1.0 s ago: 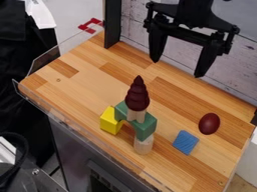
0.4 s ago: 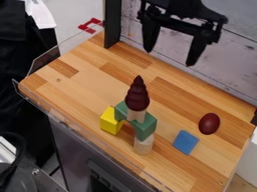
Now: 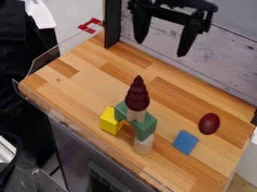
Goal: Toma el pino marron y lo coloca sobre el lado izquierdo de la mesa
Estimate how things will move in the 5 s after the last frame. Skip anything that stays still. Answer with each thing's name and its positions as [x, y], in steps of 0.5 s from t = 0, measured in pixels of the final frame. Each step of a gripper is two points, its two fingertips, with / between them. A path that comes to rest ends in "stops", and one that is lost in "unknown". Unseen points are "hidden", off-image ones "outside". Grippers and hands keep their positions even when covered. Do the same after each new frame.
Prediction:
brown wooden pine tree: [137, 95] [137, 95] [137, 95] [137, 95] [139, 90] [141, 72] [133, 25] [104, 41] [95, 53] [91, 66] [91, 69]
black robot gripper: [139, 43]/[181, 56] [127, 55]/[171, 66] [119, 69]/[160, 80] [121, 79]/[153, 87] [129, 79]/[148, 84] [134, 60]/[145, 64] [126, 11]/[138, 13] [97, 31]/[108, 31] [89, 45]/[99, 45] [85, 58]/[96, 58] [83, 47]/[103, 47]

